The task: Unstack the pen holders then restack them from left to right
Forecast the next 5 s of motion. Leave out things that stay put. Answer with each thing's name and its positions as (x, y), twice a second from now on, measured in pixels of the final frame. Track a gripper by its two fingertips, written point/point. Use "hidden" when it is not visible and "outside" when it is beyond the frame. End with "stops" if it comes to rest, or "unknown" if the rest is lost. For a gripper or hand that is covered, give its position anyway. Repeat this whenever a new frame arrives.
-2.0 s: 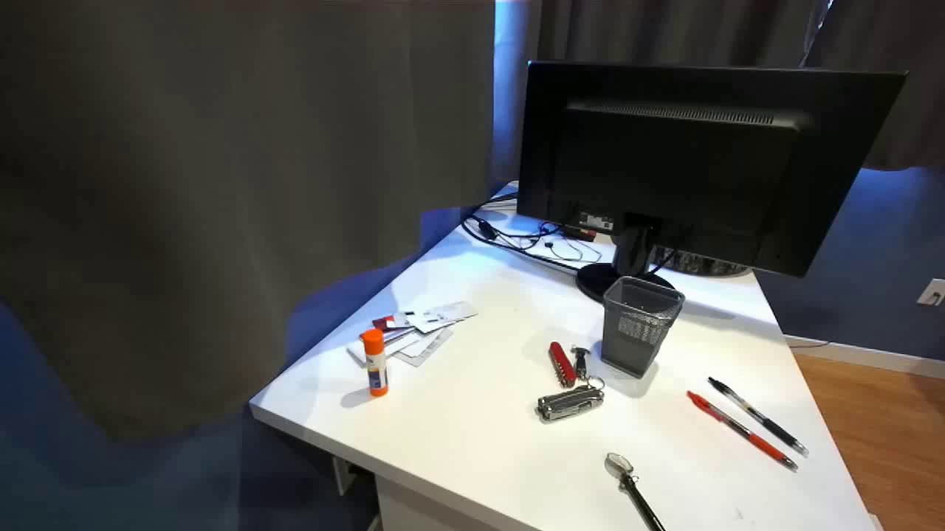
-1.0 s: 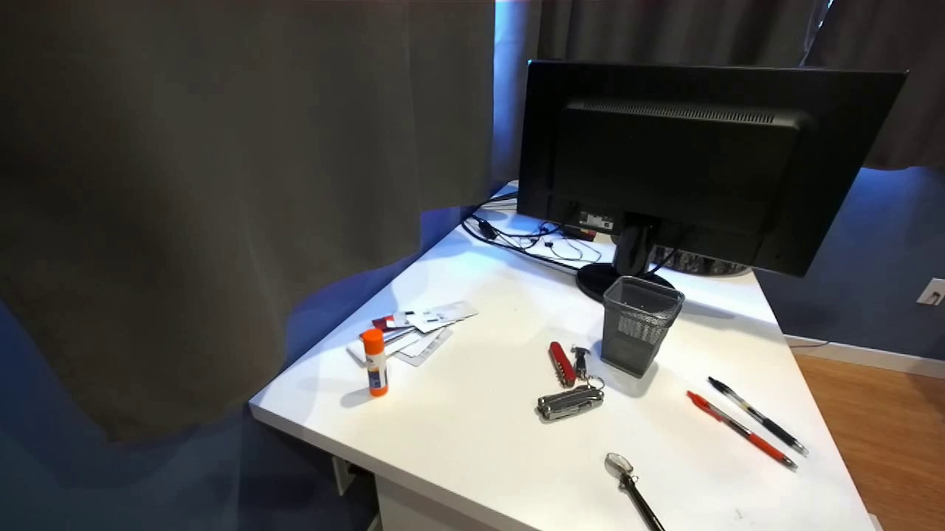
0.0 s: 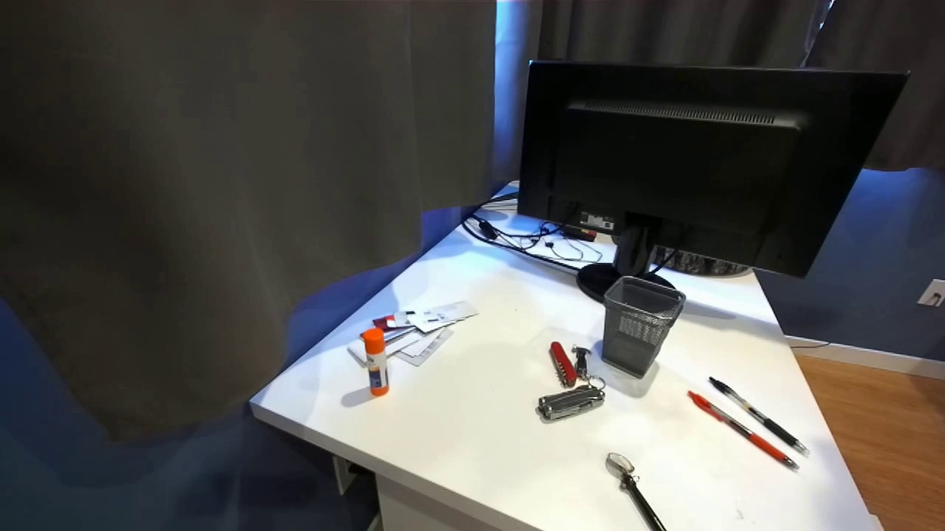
gripper: outside outside (791, 212)/(801, 229) (713, 244)/(719, 261) (682, 250)/(686, 270) (673, 260)/(675, 281) (667, 270)/(668, 291) (663, 277)/(662, 298) (658, 288)/(657, 298) (657, 292)/(657, 293) (653, 275)/(652, 276)

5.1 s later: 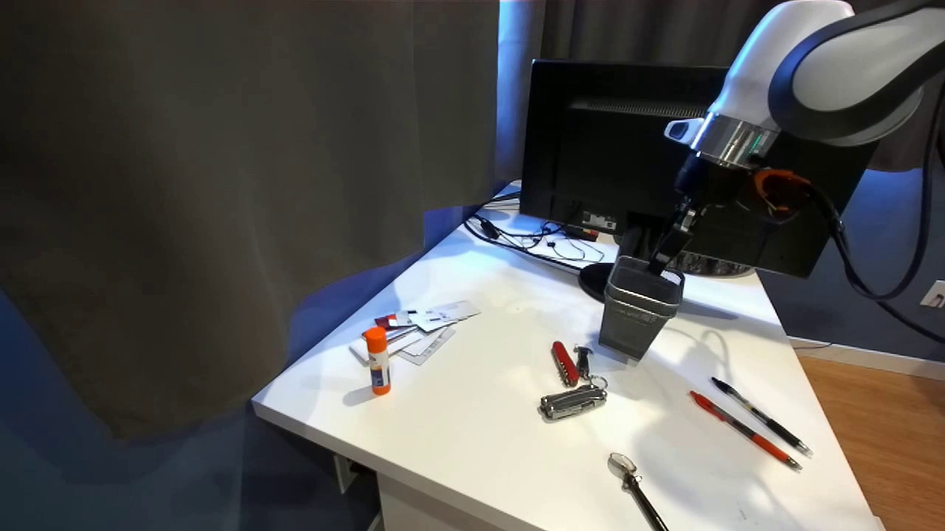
black mesh pen holder: (641, 304) (659, 309) (661, 314) (660, 270) (693, 254) (726, 243) (728, 262) (753, 286) (772, 311) (765, 324) (762, 335)
black mesh pen holder: (636, 314) (654, 327) (653, 344) (646, 337) stops
gripper: (654, 272)/(654, 273) (672, 278)/(672, 279) (671, 283)/(670, 285) (675, 239)/(675, 240) (697, 202)/(697, 202) (751, 212)/(750, 212) (759, 238)/(756, 238) (798, 264)/(795, 264) (816, 295)/(813, 294) (805, 312)/(802, 311) (802, 325)/(799, 325)

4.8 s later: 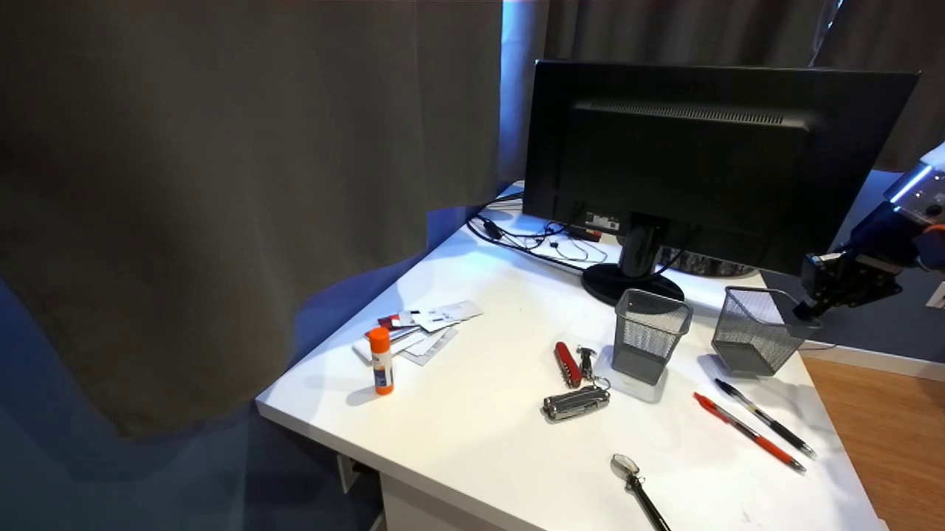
black mesh pen holder: (648, 336) (648, 336) (648, 336) (648, 336) (648, 336) (648, 336) (648, 336) (648, 336) (648, 336) (649, 331) (642, 298)
gripper: (801, 319)/(798, 318) (805, 326)/(792, 322) (820, 288)/(780, 279) (801, 253)/(755, 250) (742, 255)/(710, 261) (704, 272)/(683, 286) (683, 279)/(666, 296) (675, 286)/(659, 306) (666, 294)/(654, 308) (658, 300)/(655, 303) (656, 270)/(655, 271)

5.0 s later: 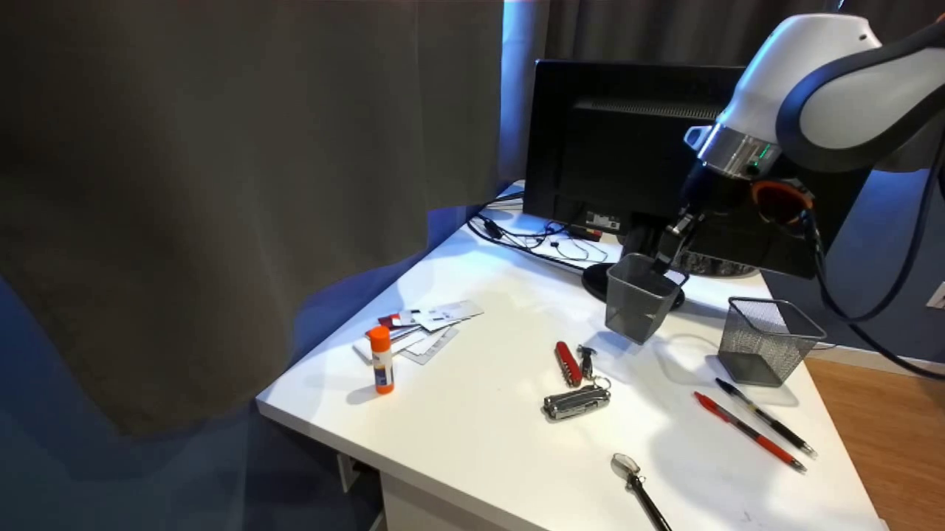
black mesh pen holder: (642, 298) (689, 267) (742, 252) (787, 262) (796, 269) (796, 274) (797, 281) (795, 291) (790, 302) (780, 316) (771, 330)
gripper: (656, 270)/(655, 271) (702, 222)/(699, 223) (773, 222)/(770, 222) (834, 235)/(829, 235) (838, 246)/(834, 245) (839, 255)/(834, 254) (842, 263)/(838, 262) (838, 271)/(834, 270) (835, 283)/(831, 282) (832, 288)/(825, 287) (847, 286)/(806, 276)

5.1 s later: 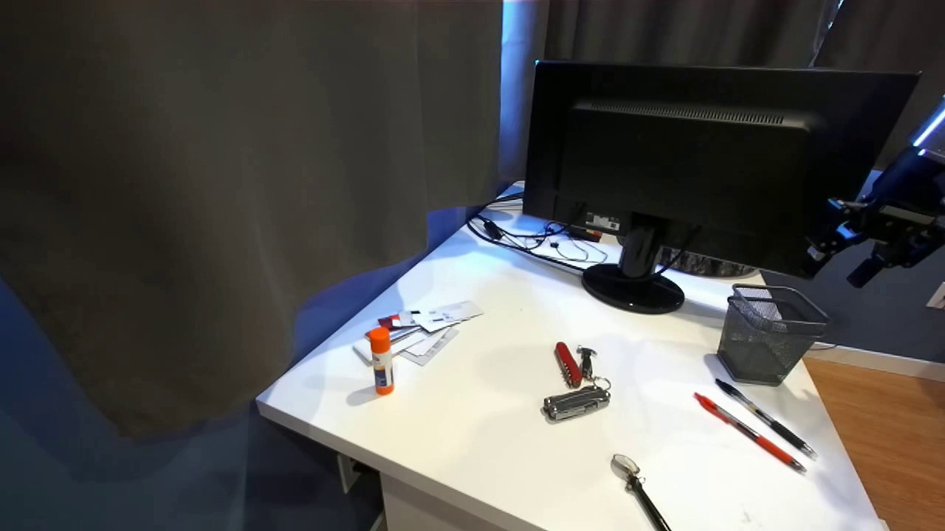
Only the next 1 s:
gripper: (850, 284)/(805, 274) (872, 255)/(808, 241) (893, 238)/(826, 223)

